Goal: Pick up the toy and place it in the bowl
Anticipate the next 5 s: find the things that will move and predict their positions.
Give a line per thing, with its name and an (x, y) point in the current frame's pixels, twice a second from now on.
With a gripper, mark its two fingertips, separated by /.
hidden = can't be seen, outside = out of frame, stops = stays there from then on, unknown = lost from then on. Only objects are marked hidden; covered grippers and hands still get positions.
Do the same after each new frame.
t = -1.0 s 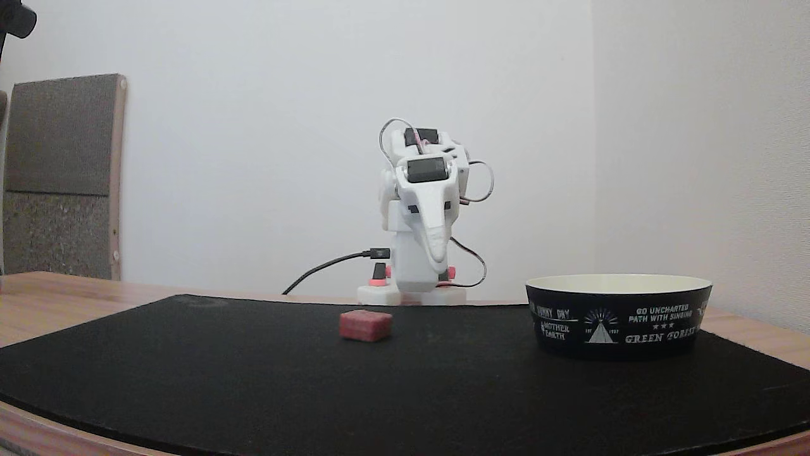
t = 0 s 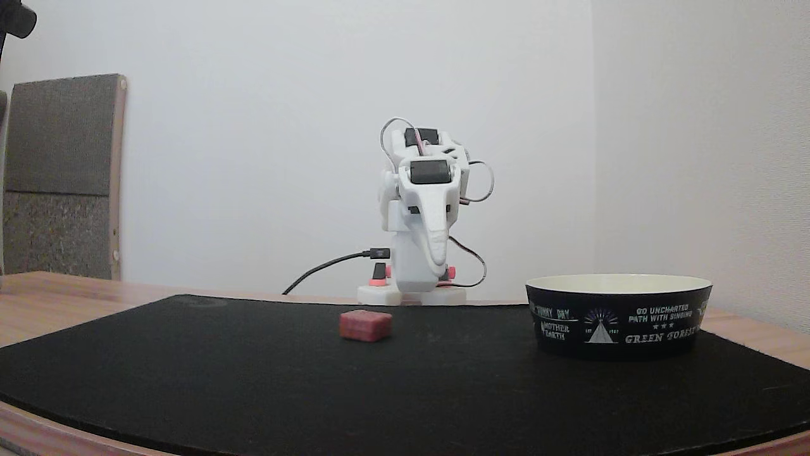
white robot gripper: (439, 263)/(440, 271) (435, 227)/(437, 270) (432, 191)/(433, 270) (395, 244)/(408, 290) (357, 296)/(384, 310) (331, 338)/(365, 326) (345, 338)/(369, 326) (394, 292)/(404, 302) (466, 214)/(458, 261) (539, 136)/(513, 220) (522, 161)/(501, 229)

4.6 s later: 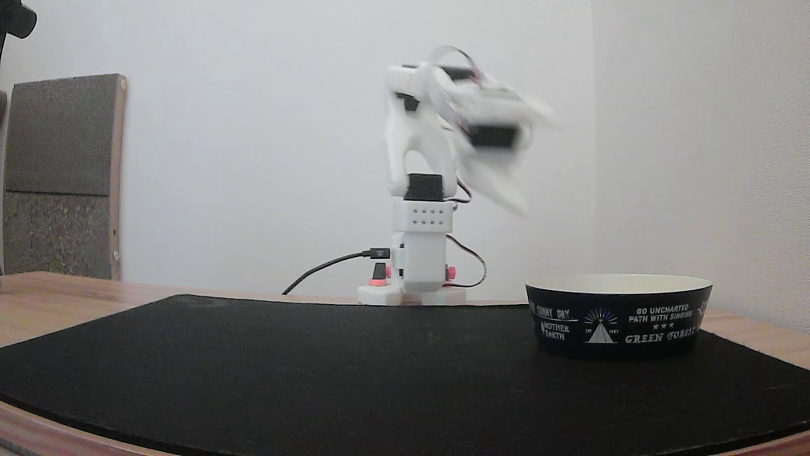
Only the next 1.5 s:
white robot gripper: (553, 120)/(524, 212) (514, 171)/(495, 233) (474, 223)/(466, 254) (443, 263)/(443, 271)

